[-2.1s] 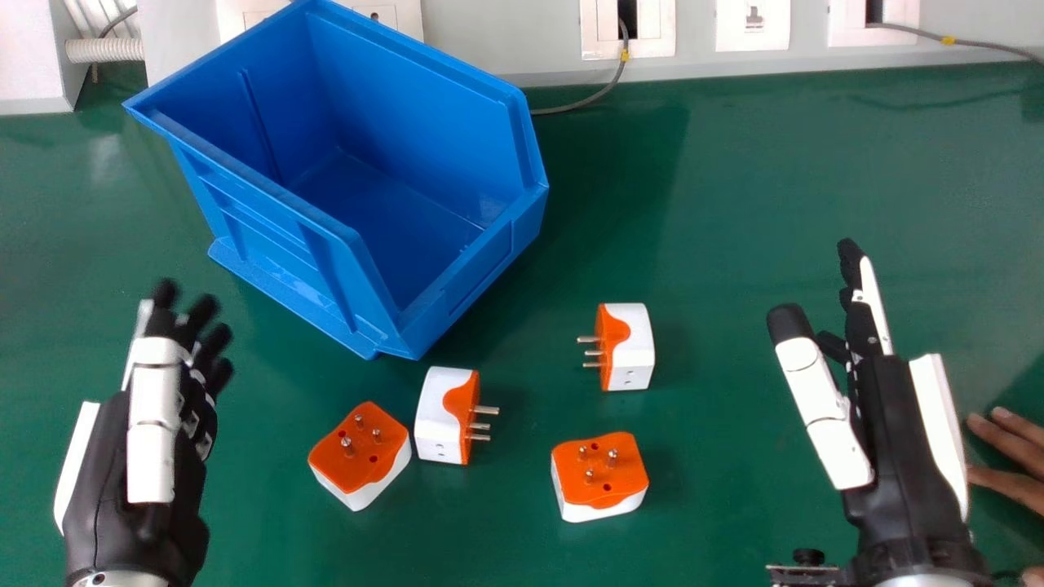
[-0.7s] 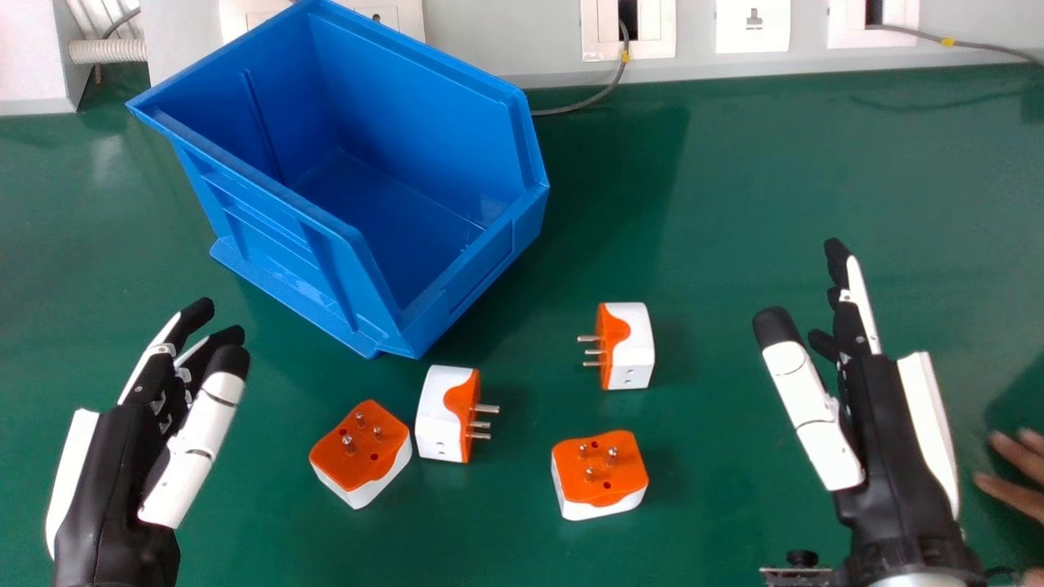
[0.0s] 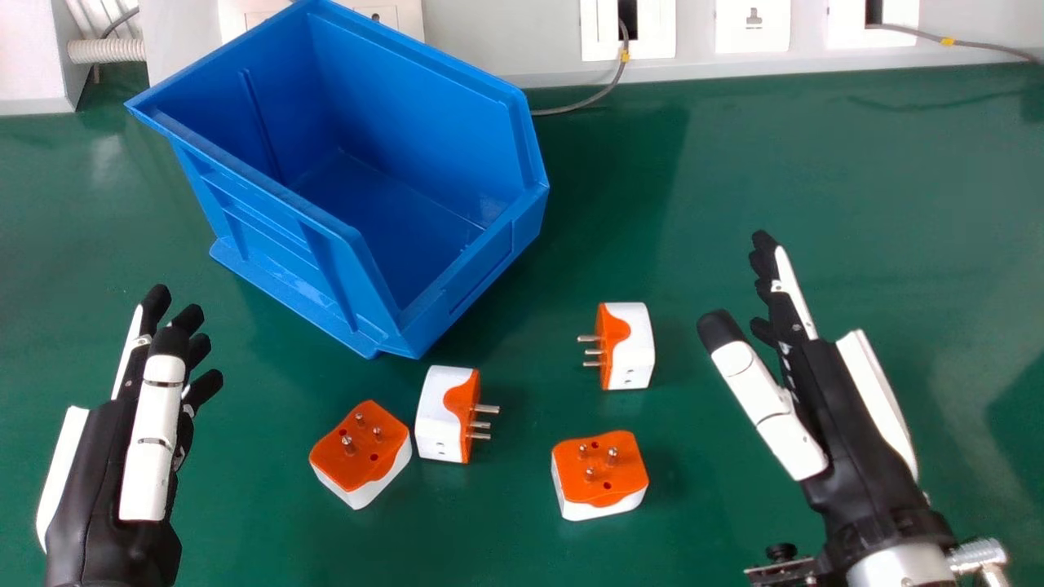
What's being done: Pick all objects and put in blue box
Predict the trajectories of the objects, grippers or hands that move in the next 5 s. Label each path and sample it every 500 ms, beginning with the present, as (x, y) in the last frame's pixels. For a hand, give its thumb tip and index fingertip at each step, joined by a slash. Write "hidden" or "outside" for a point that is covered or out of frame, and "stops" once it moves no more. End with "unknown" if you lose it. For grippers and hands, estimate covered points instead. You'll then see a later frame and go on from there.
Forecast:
right robot hand: (713, 323)/(762, 238) (684, 300)/(723, 218) (669, 323)/(732, 214) (649, 403)/(706, 225) (641, 409)/(687, 227) (627, 410)/(660, 237) (615, 410)/(635, 247) (609, 416)/(613, 263) (607, 421)/(597, 277) (611, 419)/(594, 280) (618, 414)/(598, 278)

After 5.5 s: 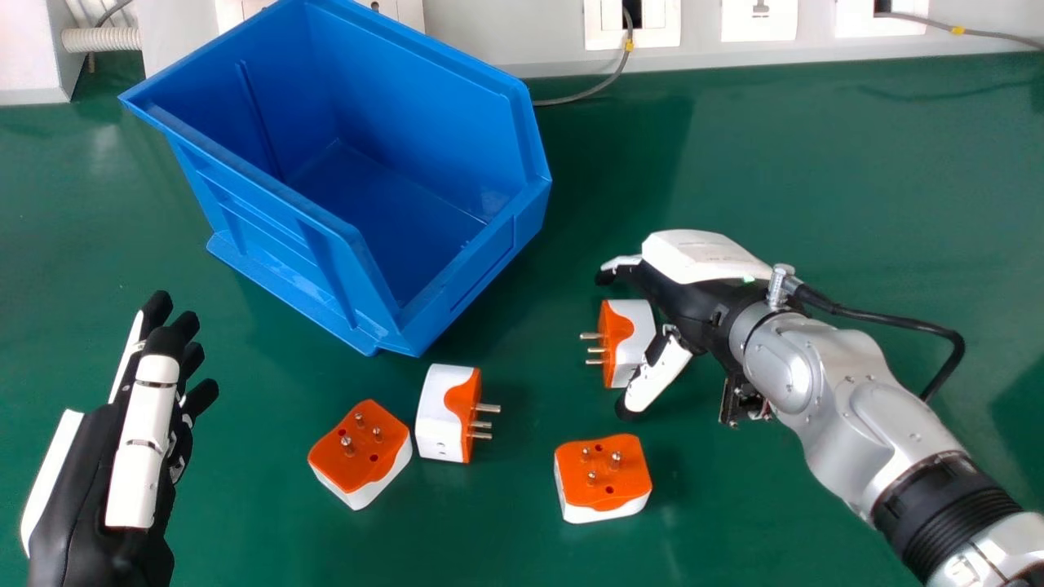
orange and white plug adapter: (625, 344) (625, 344) (625, 344) (625, 345) (627, 347) (629, 349) (638, 340) (649, 327) (648, 291) (648, 275) (605, 252)
left robot hand: (165, 336)/(160, 298) (164, 337)/(158, 300) (162, 338)/(156, 301) (158, 337)/(152, 300) (149, 332)/(144, 295) (140, 327)/(135, 291) (138, 327)/(135, 293) (137, 329)/(135, 295) (139, 328)/(139, 294) (141, 326)/(141, 293) (152, 317)/(150, 283)
right robot hand: (625, 409)/(602, 277) (624, 414)/(593, 287) (624, 419)/(584, 296) (622, 419)/(580, 305) (620, 412)/(583, 312) (617, 404)/(585, 320) (623, 390)/(597, 314) (631, 375)/(611, 302) (628, 343)/(610, 265) (621, 328)/(608, 238) (577, 310)/(563, 209)

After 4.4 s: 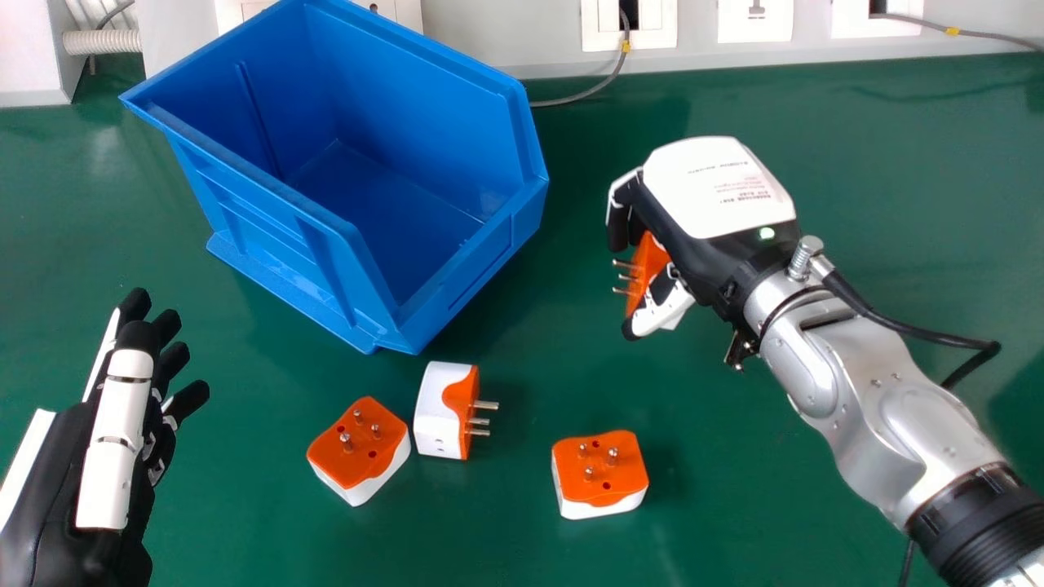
orange and white plug adapter: (656, 279) (617, 261) (559, 217) (504, 181) (465, 171) (425, 161) (397, 156) (388, 166) (379, 187) (340, 159) (331, 152)
left robot hand: (139, 328)/(139, 295) (150, 318)/(148, 284) (158, 313)/(156, 279) (166, 311)/(163, 276) (173, 316)/(170, 278) (180, 321)/(177, 279) (184, 325)/(180, 281) (182, 324)/(177, 280) (181, 320)/(175, 274) (181, 318)/(176, 270) (184, 317)/(180, 267)
right robot hand: (630, 331)/(617, 243) (589, 318)/(576, 218) (531, 278)/(513, 173) (477, 244)/(455, 136) (440, 233)/(414, 131) (402, 222)/(374, 125) (376, 217)/(346, 125) (383, 221)/(341, 110) (415, 227)/(340, 65) (427, 233)/(343, 31) (431, 228)/(367, 10)

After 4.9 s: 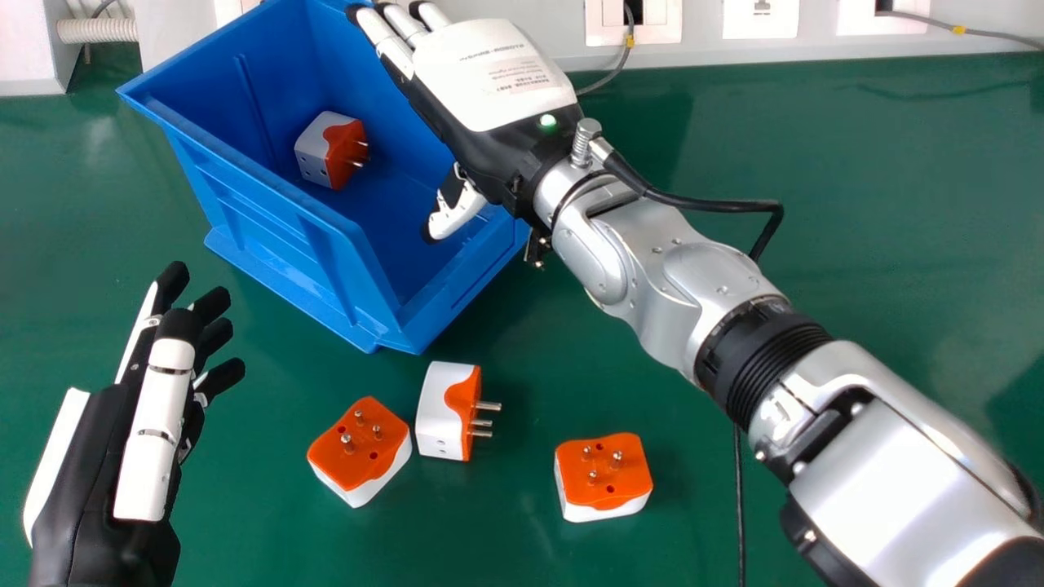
left robot hand: (181, 318)/(178, 267) (196, 315)/(191, 264) (207, 315)/(206, 264) (207, 320)/(205, 266) (207, 325)/(204, 269) (202, 320)/(200, 262) (203, 313)/(202, 258) stops
right robot hand: (429, 232)/(354, 13) (437, 212)/(421, 0) (514, 307)/(551, 8) (541, 420)/(598, 163) (567, 533)/(645, 318) (554, 574)/(623, 380) (554, 570)/(614, 397) (548, 557)/(617, 401) (547, 548)/(616, 399) (549, 540)/(613, 395) (550, 534)/(608, 394)

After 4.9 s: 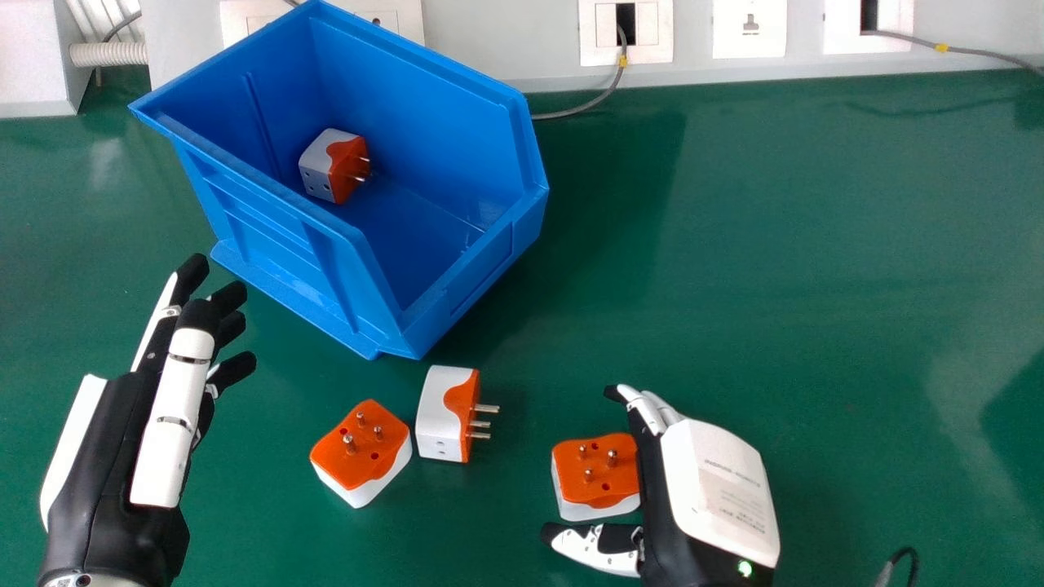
right robot hand: (550, 533)/(610, 393) (552, 539)/(601, 398) (551, 541)/(593, 401) (548, 536)/(587, 402) (547, 536)/(586, 413) (555, 528)/(589, 420) (562, 515)/(588, 421) (565, 507)/(586, 421) (567, 510)/(589, 422) (575, 519)/(597, 429) (576, 513)/(601, 419)

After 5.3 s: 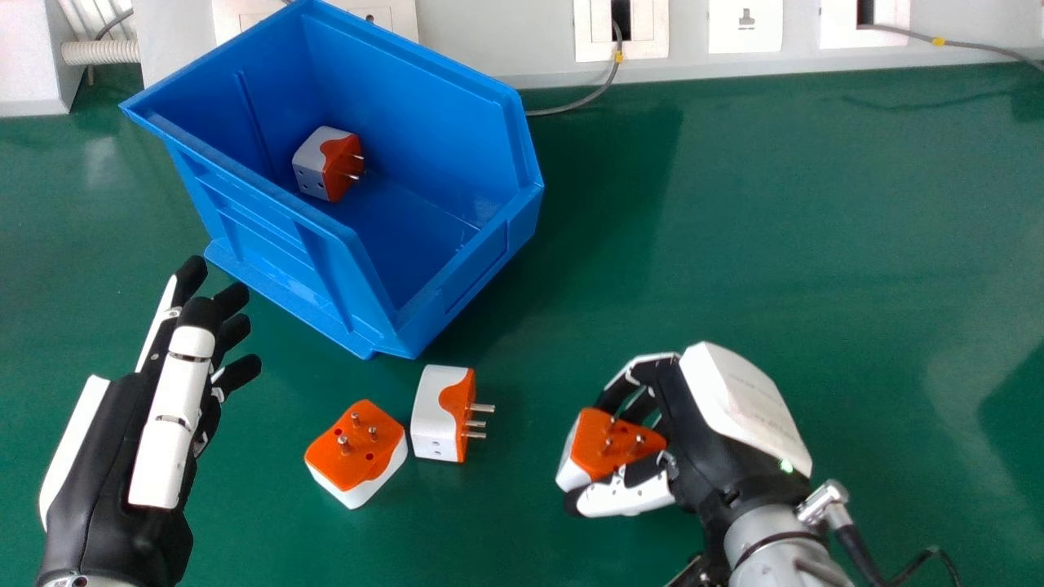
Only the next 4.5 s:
orange and white plug adapter: (610, 457) (597, 377) (579, 300) (560, 224) (506, 167) (436, 140) (393, 160) (387, 167) (392, 173) (373, 215)
left robot hand: (199, 305)/(196, 263) (197, 305)/(193, 263) (200, 306)/(196, 263) (202, 306)/(200, 263) (198, 302)/(196, 258) (191, 308)/(189, 264) (185, 323)/(183, 278) stops
right robot hand: (574, 504)/(602, 406) (555, 430)/(586, 324) (535, 353)/(569, 247) (516, 276)/(552, 170) (467, 222)/(496, 115) (407, 192)/(423, 87) (371, 210)/(376, 108) (365, 216)/(371, 115) (370, 222)/(376, 120) (378, 227)/(377, 96)

